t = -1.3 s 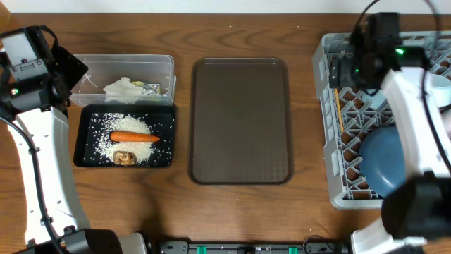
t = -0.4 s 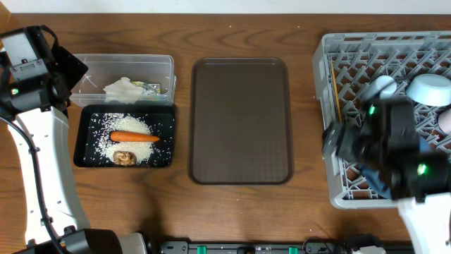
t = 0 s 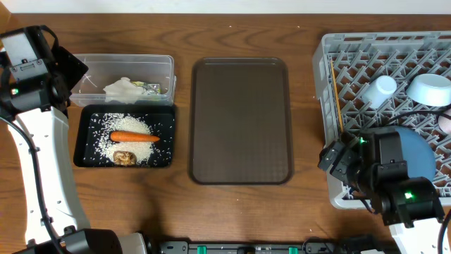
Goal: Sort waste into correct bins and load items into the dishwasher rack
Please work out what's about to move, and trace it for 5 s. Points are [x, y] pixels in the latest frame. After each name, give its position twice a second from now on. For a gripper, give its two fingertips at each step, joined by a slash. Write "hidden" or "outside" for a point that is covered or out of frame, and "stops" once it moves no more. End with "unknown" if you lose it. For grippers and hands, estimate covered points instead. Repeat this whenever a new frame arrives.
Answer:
robot's left gripper: [38, 94]/[67, 64] [38, 94]/[67, 64] [38, 94]/[67, 64] [38, 94]/[67, 64] [38, 94]/[67, 64] [38, 94]/[67, 64] [38, 94]/[67, 64] [38, 94]/[67, 64] [38, 94]/[67, 64] [38, 94]/[67, 64] [39, 103]/[68, 73]
robot's right gripper: [323, 153]/[355, 173] [322, 164]/[354, 186] [322, 161]/[354, 181] [308, 152]/[335, 158] [309, 153]/[339, 148] [322, 150]/[359, 143] stops

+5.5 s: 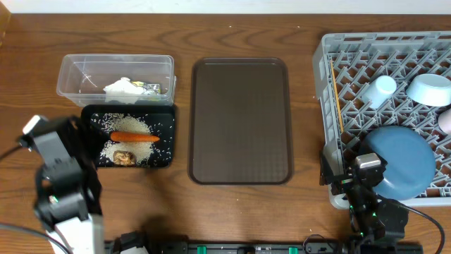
robot's left gripper: [59, 157]/[86, 125] [98, 148]/[121, 129] [111, 150]/[140, 136] [112, 150]/[144, 139] stops

